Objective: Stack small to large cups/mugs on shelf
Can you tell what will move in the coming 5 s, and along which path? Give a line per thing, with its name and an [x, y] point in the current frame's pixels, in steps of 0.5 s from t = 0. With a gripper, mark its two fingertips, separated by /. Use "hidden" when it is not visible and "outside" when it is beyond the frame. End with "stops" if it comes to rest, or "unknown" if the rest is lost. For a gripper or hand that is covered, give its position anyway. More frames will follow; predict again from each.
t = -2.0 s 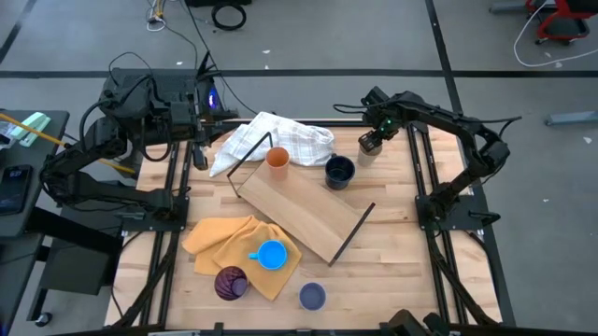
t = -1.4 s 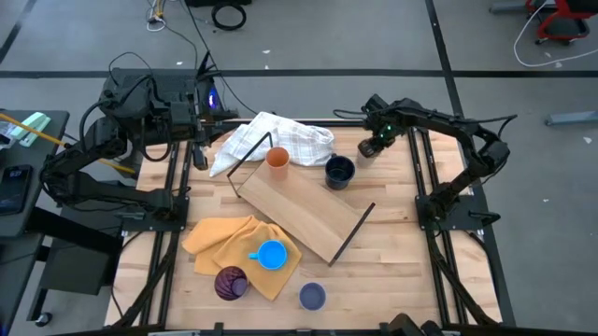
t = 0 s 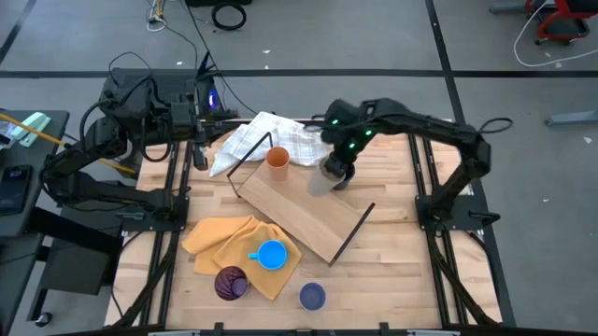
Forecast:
beige cup: [324, 177] [316, 178] [313, 180] [311, 182] stops
robot's right gripper: [329, 170]/[329, 170] [317, 171]/[317, 171] [314, 171]/[314, 171] [314, 173]/[314, 173] [312, 177]/[312, 177] [311, 177]/[311, 177] [312, 179]/[312, 179] [311, 179]/[311, 179] [310, 178]/[311, 176] stops

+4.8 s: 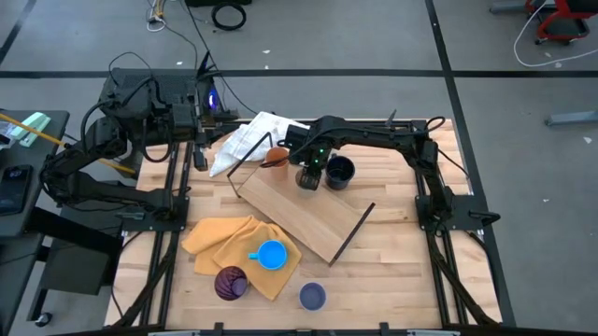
dark navy mug: [339, 172] [339, 172] [339, 172] [339, 172] [339, 172] [339, 172] [339, 172] [339, 172] [339, 172] [347, 166] [360, 173]
robot's right gripper: [309, 179]/[312, 173] [310, 178]/[313, 171] [317, 162]/[320, 154] [347, 143]/[352, 137] [345, 161]/[351, 156] [341, 161]/[348, 155] [344, 164]/[352, 160] [343, 168]/[350, 163] [345, 168]/[349, 165] [350, 160]/[351, 160] [372, 168]/[373, 168]

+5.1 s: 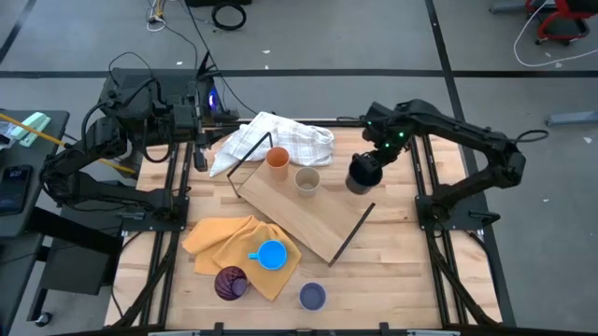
dark navy mug: [363, 175] [350, 192] [342, 200] [341, 204] [339, 206] stops
robot's right gripper: [373, 169]/[374, 169] [359, 185]/[359, 184] [351, 193]/[351, 193] [349, 199]/[350, 198] stops

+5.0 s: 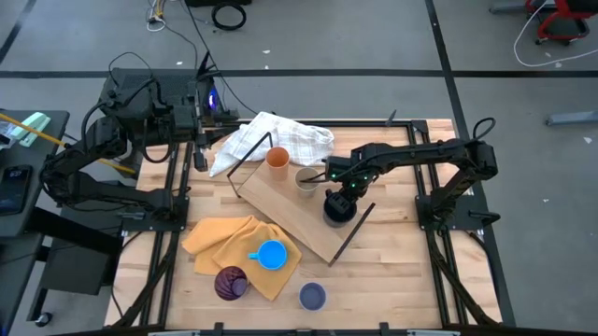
robot's right gripper: [347, 202]/[348, 200] [345, 205]/[350, 200] [342, 205]/[347, 199] [344, 201]/[349, 196] [343, 202]/[350, 196] [345, 199]/[352, 193] [341, 198]/[348, 191] [327, 161]/[334, 153] [365, 153]/[369, 145] [365, 168]/[366, 163] [372, 176]/[369, 169]

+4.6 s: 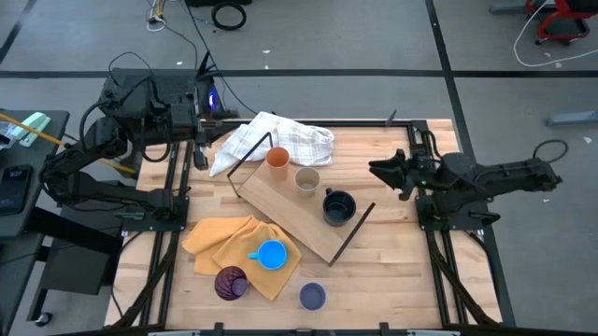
robot's left gripper: [239, 115]/[240, 124] [237, 109]/[238, 118] [237, 109]/[239, 117] [241, 109]/[242, 117] [246, 104]/[248, 112] stops
robot's right gripper: [369, 168]/[368, 163] [369, 172]/[368, 165] [375, 152]/[378, 144] [388, 158]/[390, 152] [387, 160]/[387, 154] [380, 177]/[378, 172] [373, 190]/[373, 184] [372, 191]/[372, 185] [372, 188]/[372, 185] [372, 179]/[372, 179] [373, 179]/[373, 177]

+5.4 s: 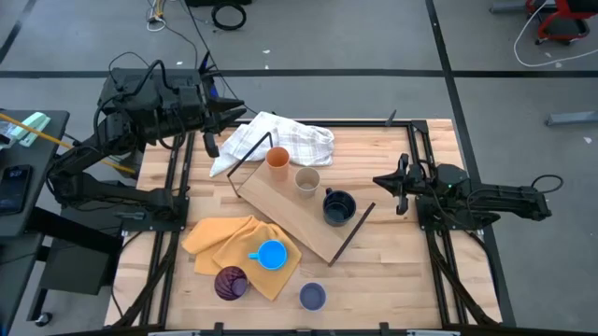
robot's left gripper: [245, 102]/[247, 109] [249, 109]/[250, 115] [284, 202]/[283, 205] [243, 208]/[243, 210] [233, 242]/[233, 243] [219, 255]/[224, 263] [220, 254]/[228, 267] [224, 261]/[232, 275] [223, 259]/[232, 273] [244, 238]/[251, 252] [262, 217]/[269, 230]

